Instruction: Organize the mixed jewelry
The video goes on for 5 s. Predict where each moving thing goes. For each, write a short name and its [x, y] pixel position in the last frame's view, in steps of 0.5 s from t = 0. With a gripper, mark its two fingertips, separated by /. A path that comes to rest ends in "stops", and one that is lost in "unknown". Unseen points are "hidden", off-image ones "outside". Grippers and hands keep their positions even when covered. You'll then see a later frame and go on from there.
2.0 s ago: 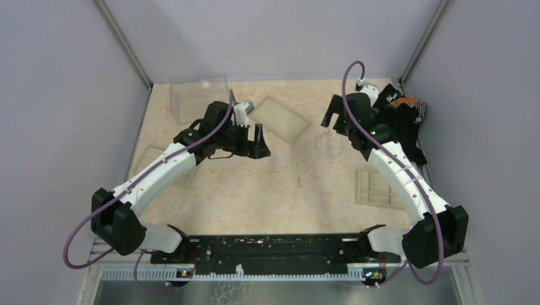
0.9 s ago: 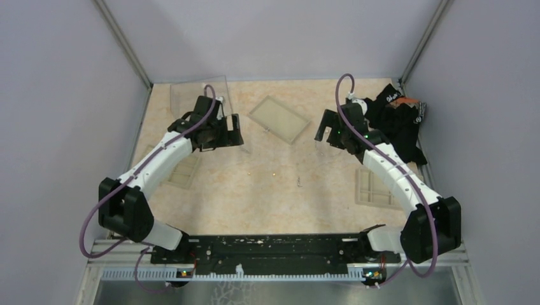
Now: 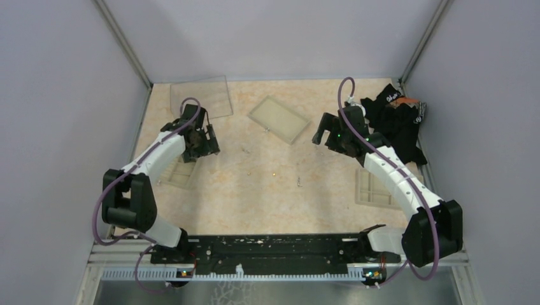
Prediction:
beige jewelry tray with ring slots: [168, 167] [166, 167] [206, 165] stops
robot's left gripper: [195, 160]/[215, 153] [197, 163]/[216, 156] [235, 157]/[253, 151] [246, 133]/[268, 131] [246, 171]/[261, 173] [247, 170]/[260, 173] [245, 170]/[257, 173] [245, 172]/[254, 174] [247, 171]/[251, 172] stops
robot's right gripper: [315, 138]/[338, 146] [314, 138]/[337, 147] [313, 139]/[335, 147] [316, 140]/[338, 149] [325, 139]/[348, 149] stops

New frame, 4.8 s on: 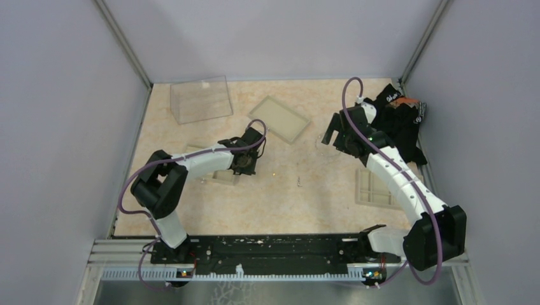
small gold ring: hidden [250, 173] [250, 173] [250, 173] [250, 173] [250, 171] [250, 169] [238, 160] [226, 155] [226, 157] hidden
robot's left gripper: [247, 171]/[248, 172] [249, 166]/[249, 166] [242, 161]/[253, 163] [245, 167]/[255, 169] [248, 169]/[254, 170] [250, 169]/[252, 169] [250, 168]/[251, 168] [245, 160]/[246, 160] [226, 154]/[228, 154] [229, 152]/[236, 153] [262, 166]/[274, 167]

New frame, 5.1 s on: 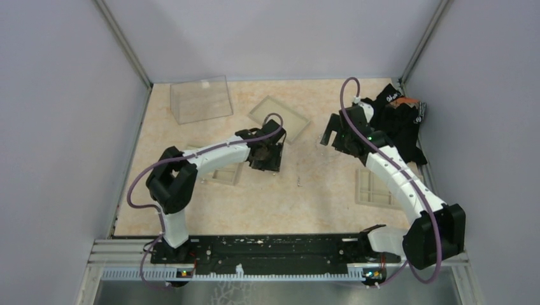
small gold ring: [273, 174] [273, 174] [273, 174] [273, 174] hidden hidden [233, 158] stops
robot's left gripper: [265, 170]/[278, 171] [272, 175]/[281, 176] [272, 175]/[276, 175] [273, 174]/[273, 174] [256, 166]/[257, 166] [229, 155]/[230, 155] [228, 150]/[239, 149] [249, 153]/[261, 152] [247, 154]/[256, 150] [244, 151]/[250, 148] [251, 150]/[251, 150]
robot's right gripper: [326, 140]/[350, 148] [327, 142]/[352, 148] [327, 142]/[351, 148] [327, 144]/[351, 150] [326, 143]/[350, 150] [325, 142]/[348, 149] [325, 142]/[348, 150] [325, 149]/[347, 157] stops

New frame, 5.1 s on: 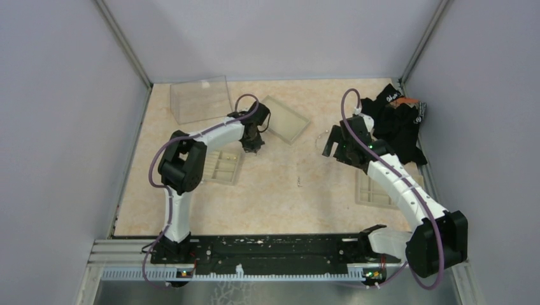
small dangling earring: [254, 152] [282, 174] stops
small dangling earring: [299, 181] [299, 181] [299, 181] [299, 181] [299, 181] [299, 181] hidden [333, 176] [349, 173] [361, 173] [364, 179]
robot's left gripper: [256, 152]/[256, 152] [283, 173]/[283, 173] [289, 175]/[289, 175] [279, 169]/[286, 170] [262, 154]/[268, 153] stops
robot's right gripper: [328, 151]/[351, 160] [338, 143]/[361, 154] [330, 152]/[351, 162] [305, 170]/[316, 174] [296, 183]/[305, 185] [298, 180]/[298, 180] [309, 170]/[310, 170] [333, 169]/[334, 169] [351, 165]/[351, 165] [366, 167]/[366, 167] [366, 174]/[371, 177]

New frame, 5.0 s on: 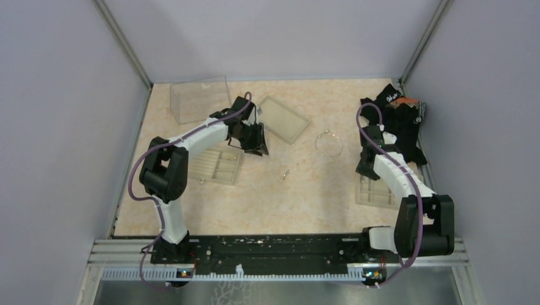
robot's left gripper: [262, 154]/[268, 153] [259, 153]/[266, 152] [248, 148]/[255, 146] [244, 143]/[251, 141] stops
robot's right gripper: [365, 174]/[371, 177] [329, 156]/[339, 158] [288, 167]/[298, 168] [282, 171]/[290, 172] [285, 174]/[289, 175] [286, 173]/[286, 173] [291, 174]/[291, 174] [293, 176]/[296, 176] [283, 175]/[290, 174] stops

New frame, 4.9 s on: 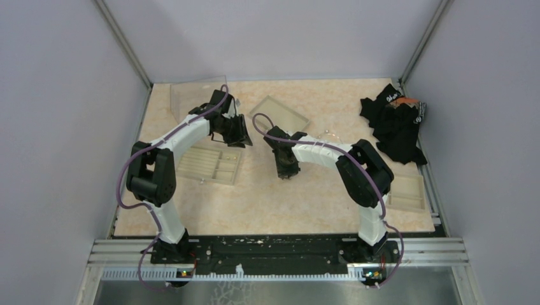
small dangling earring: [287, 177] [289, 178] [291, 181] [291, 181] [292, 181] [293, 182] [299, 178] [315, 174] [344, 173] [363, 177] [363, 179]
robot's right gripper: [283, 177]/[288, 176] [287, 176]/[288, 176] [292, 176]/[292, 176] [288, 179]/[294, 179] [289, 180]/[291, 180] [293, 178]/[294, 178] [300, 176]/[300, 176] [316, 170]/[317, 170] [350, 168]/[350, 168] [367, 175]/[368, 175] [363, 172]/[369, 174]

